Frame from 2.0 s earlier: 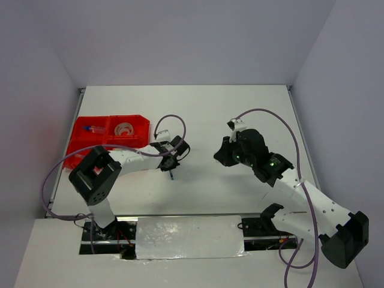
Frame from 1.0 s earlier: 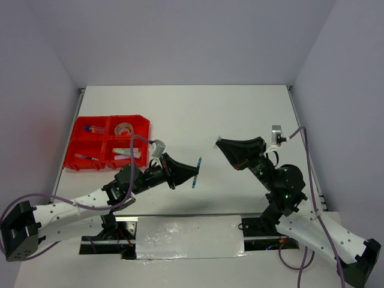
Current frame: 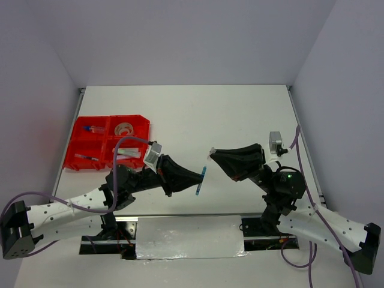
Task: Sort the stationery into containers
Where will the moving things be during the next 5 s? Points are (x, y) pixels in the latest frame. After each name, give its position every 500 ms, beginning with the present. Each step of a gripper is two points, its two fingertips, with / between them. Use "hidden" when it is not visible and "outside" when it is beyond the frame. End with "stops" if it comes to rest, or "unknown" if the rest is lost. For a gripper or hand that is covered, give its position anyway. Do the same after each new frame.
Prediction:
blue pen: (201, 180) (200, 179) (200, 178) (199, 178) (199, 178) (198, 175) (197, 170) stops
clear pen cap: (211, 154) (208, 158) (208, 155) (206, 156) (204, 157) (202, 157) (201, 154) (202, 152) (202, 153) (202, 154) (199, 153)
robot's left gripper: (202, 178)/(202, 178) (200, 178)/(200, 178) (200, 177)/(200, 177) (200, 177)/(200, 177) (199, 177)/(199, 177) (198, 176)/(198, 176) (197, 170)/(197, 170) (197, 167)/(197, 167) (198, 168)/(198, 168) (198, 169)/(198, 169) (203, 173)/(203, 174)
robot's right gripper: (210, 152)/(211, 150) (207, 156)/(207, 155) (207, 154)/(207, 153) (204, 154)/(205, 153) (203, 156)/(204, 155) (200, 157)/(200, 156) (199, 154)/(199, 153) (196, 165)/(197, 158) (196, 167)/(197, 159) (195, 164)/(195, 162) (193, 164)/(193, 163)

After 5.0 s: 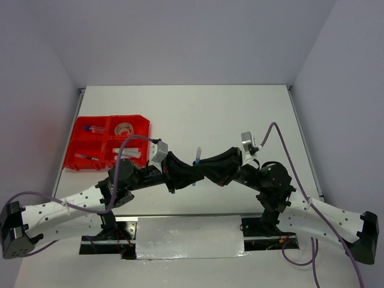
blue pen: (196, 169) (195, 171) (197, 175) (197, 176) (199, 174) (195, 170) (188, 164) (182, 169) (183, 177) (185, 177) (186, 178)
clear pen cap: (199, 153) (197, 156) (200, 161) hidden hidden hidden hidden hidden (188, 164) stops
robot's left gripper: (203, 173)/(203, 174) (199, 173)/(199, 174) (203, 181)/(203, 182) (203, 183)/(203, 184) (205, 181)/(205, 182) (202, 178)/(203, 179) (192, 169)/(192, 170) (185, 175)/(185, 175) (187, 182)/(187, 183) (191, 182)/(191, 183) (193, 183)/(193, 184)
robot's right gripper: (193, 164)/(193, 163) (193, 176)/(196, 154) (199, 160)/(203, 137) (191, 155)/(192, 152) (193, 158)/(193, 154) (191, 155)/(192, 152) (184, 144)/(185, 142) (178, 152)/(179, 150) (179, 168)/(180, 164) (177, 173)/(180, 159) (184, 164)/(185, 158)

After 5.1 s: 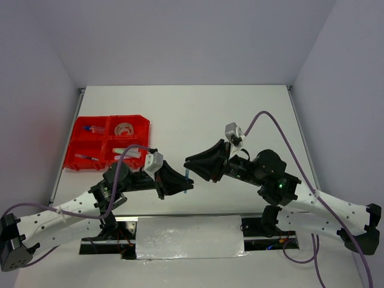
blue pen: (187, 178) (187, 179) (184, 180) (180, 181) (184, 174) (179, 164) hidden (86, 155) stops
clear pen cap: (188, 164) (189, 165) hidden hidden (187, 160) (178, 148) hidden hidden hidden hidden hidden
robot's left gripper: (193, 183)/(193, 184) (192, 184)/(192, 186) (187, 186)/(187, 187) (183, 185)/(183, 186) (190, 182)/(191, 183) (178, 157)/(179, 157) (96, 139)/(97, 138) (83, 154)/(84, 153) (85, 157)/(86, 156) (86, 161)/(90, 154) (79, 153)/(91, 137)
robot's right gripper: (184, 163)/(185, 159) (184, 166)/(184, 164) (184, 169)/(184, 167) (181, 167)/(182, 165) (185, 159)/(190, 154) (209, 137)/(223, 129) (213, 147)/(228, 141) (206, 154)/(220, 146) (199, 159)/(213, 151) (198, 160)/(211, 151) (198, 158)/(215, 149)

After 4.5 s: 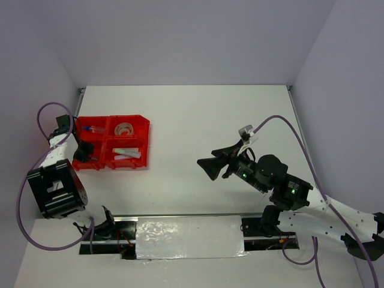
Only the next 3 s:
robot's left gripper: (86, 160)/(90, 154) (81, 156)/(93, 140) (82, 131)/(102, 120) (86, 160)/(108, 155) (84, 168)/(105, 161) (82, 172)/(103, 164) (82, 173)/(104, 165)
robot's right gripper: (198, 160)/(211, 151) (198, 159)/(214, 150) (221, 147)/(241, 139) (255, 149)/(278, 144) (270, 161)/(289, 158) (268, 163)/(286, 160) (265, 163)/(284, 160)

